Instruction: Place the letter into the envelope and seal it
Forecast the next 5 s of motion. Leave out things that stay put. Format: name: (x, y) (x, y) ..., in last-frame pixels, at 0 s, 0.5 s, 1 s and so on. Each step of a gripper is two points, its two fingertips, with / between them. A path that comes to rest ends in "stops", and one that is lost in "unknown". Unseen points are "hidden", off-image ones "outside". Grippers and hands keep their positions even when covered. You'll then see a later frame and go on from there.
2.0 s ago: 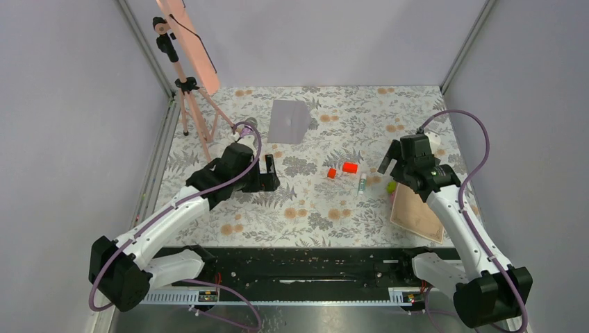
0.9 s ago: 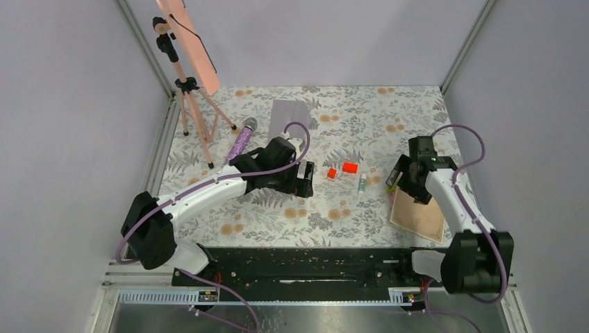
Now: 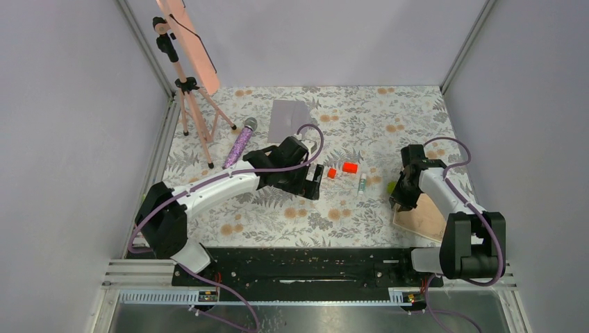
tan paper letter: (421, 211) (422, 210) (422, 210) (420, 209) (413, 204) (352, 181) (342, 197) (341, 200) (341, 200) (336, 201) (323, 205)
robot's left gripper: (294, 189)/(318, 197) (293, 187)/(318, 195) (293, 184)/(318, 193) (293, 184)/(318, 193) (289, 181)/(314, 191) (273, 169)/(301, 173) (274, 174)/(301, 177) (299, 184)/(324, 188) (291, 192)/(314, 193) (288, 197)/(311, 198) (287, 197)/(311, 198)
robot's right gripper: (393, 207)/(399, 210) (397, 205)/(397, 205) (388, 209)/(411, 217) (393, 213)/(409, 216) (394, 201)/(394, 201) (328, 193)/(328, 193) (330, 183)/(345, 183) (360, 185)/(380, 196) (353, 186)/(371, 196) (352, 193)/(363, 199) (337, 205)/(345, 209)

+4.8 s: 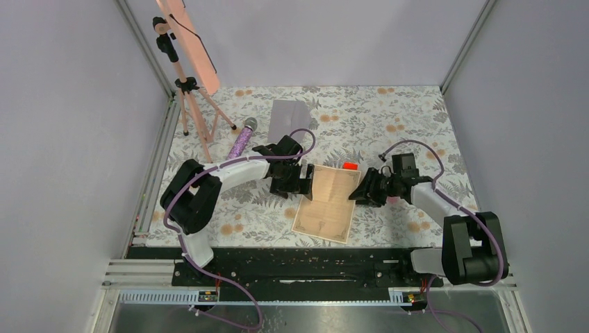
tan paper letter: (328, 204) (312, 208) (315, 209) (307, 207) (303, 205) stops
white and green glue stick: hidden hidden (355, 181) (355, 182) (358, 182) (364, 183) (379, 189) (383, 190) (384, 190) hidden hidden
robot's left gripper: (288, 197)/(311, 198) (284, 198)/(308, 200) (291, 204)/(313, 207) (287, 206)/(309, 208) (277, 201)/(300, 205) (276, 200)/(299, 204) (276, 200)/(299, 204) (278, 196)/(302, 200) (277, 203)/(300, 207) stops
robot's right gripper: (349, 197)/(355, 202) (335, 208)/(344, 211) (357, 193)/(365, 196) (353, 171)/(365, 176) (357, 181)/(362, 183) (364, 184)/(367, 184) (381, 188)/(385, 189) (368, 180)/(379, 183) (333, 183)/(351, 189) (325, 189)/(335, 200) (326, 189)/(328, 192)

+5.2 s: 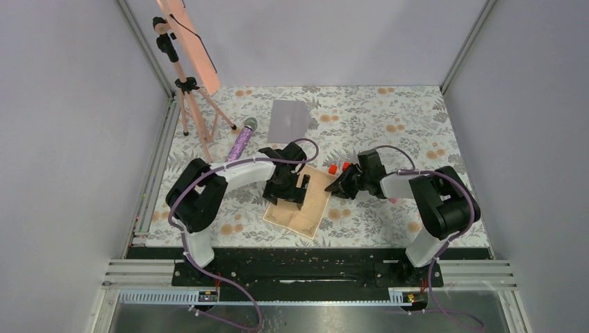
tan paper letter: (300, 201) (314, 189) (322, 187) (333, 188) (310, 203) (311, 201) (313, 198) (312, 199) (310, 201) (312, 199) (314, 197)
small red cube: (332, 169) (341, 157) (344, 154) (349, 151) stops
red rectangular block: (350, 167) (355, 167) (359, 165) (363, 162) (363, 163) hidden hidden hidden (363, 163) hidden hidden
robot's left gripper: (277, 203)/(300, 208) (291, 191)/(313, 196) (295, 188)/(317, 193) (294, 187)/(316, 191) (291, 191)/(314, 195) (276, 209)/(297, 212) (277, 206)/(292, 209) (285, 190)/(299, 194) (285, 186)/(302, 191) (264, 206)/(282, 207) (279, 198)/(292, 199)
robot's right gripper: (326, 189)/(328, 191) (340, 179)/(340, 179) (349, 183)/(349, 183) (359, 183)/(359, 183) (340, 194)/(348, 203) (337, 174)/(352, 180) (337, 179)/(352, 185) (338, 201)/(351, 208) (337, 199)/(352, 206) (340, 184)/(353, 192) (335, 182)/(345, 191)

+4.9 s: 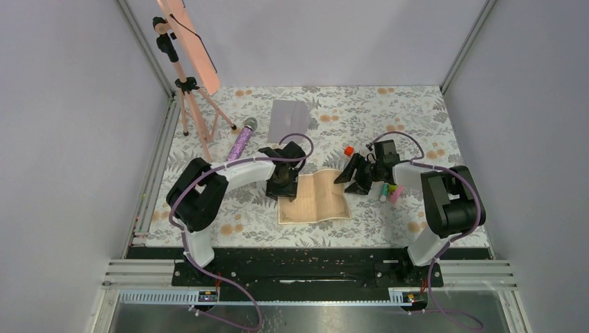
tan paper letter: (314, 197) (316, 196) (315, 195) (321, 194) (333, 191) (337, 192) (337, 192) (334, 192) (319, 194) stops
robot's left gripper: (278, 199)/(291, 200) (287, 195)/(300, 196) (292, 194)/(304, 195) (294, 194)/(306, 194) (298, 195)/(311, 195) (299, 195)/(311, 195) (299, 195)/(311, 195) (299, 195)/(311, 195) (293, 198)/(306, 198) (282, 200)/(295, 201) (284, 193)/(298, 194)
robot's right gripper: (335, 182)/(345, 190) (331, 180)/(339, 189) (319, 179)/(326, 189) (312, 176)/(318, 186) (339, 157)/(348, 168) (355, 183)/(370, 195) (354, 181)/(373, 193) (346, 178)/(360, 190) (322, 178)/(330, 185) (318, 183)/(327, 189) (326, 170)/(336, 176)

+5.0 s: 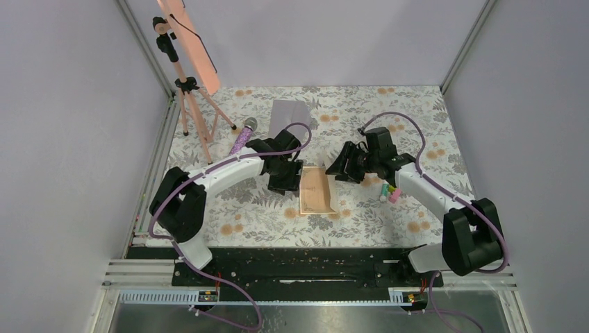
robot's left gripper: (284, 193)/(298, 194) (282, 192)/(295, 193) (287, 183)/(300, 184) (303, 178)/(316, 179) (301, 186)/(313, 187) (301, 186)/(313, 187) (295, 189)/(308, 190) (296, 166)/(316, 173) (303, 170)/(320, 178) (306, 174)/(320, 181) (287, 164)/(308, 169)
robot's right gripper: (327, 172)/(335, 177) (327, 180)/(328, 181) (329, 196)/(329, 196) (333, 185)/(336, 186) (333, 191)/(343, 198) (327, 190)/(333, 195) (330, 191)/(330, 191) (329, 182)/(329, 182) (325, 183)/(325, 183) (320, 171)/(320, 171) (333, 180)/(333, 180)

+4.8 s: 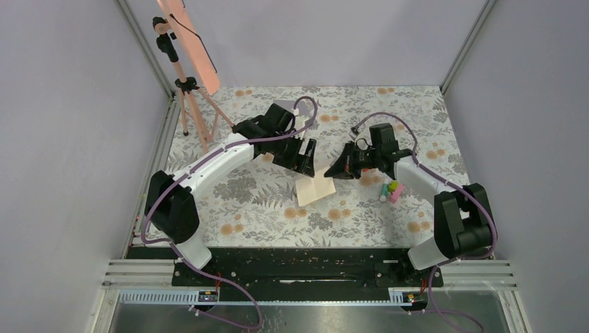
tan paper letter: (315, 186) (323, 199) (329, 208) (323, 187) (322, 187) (319, 196) (318, 201) stops
robot's left gripper: (295, 169)/(314, 175) (285, 165)/(306, 169) (287, 171)/(308, 175) (299, 176)/(310, 177) (316, 173)/(316, 173) (305, 201)/(305, 201) (326, 179)/(327, 179) (321, 190)/(322, 190) stops
robot's right gripper: (325, 175)/(325, 175) (339, 196)/(339, 196) (344, 201)/(346, 202) (350, 190)/(357, 191) (346, 205)/(346, 205) (343, 203)/(343, 203) (344, 202)/(356, 207) (341, 199)/(351, 204) (341, 200)/(347, 204) (344, 196)/(354, 201) (338, 200)/(345, 204)

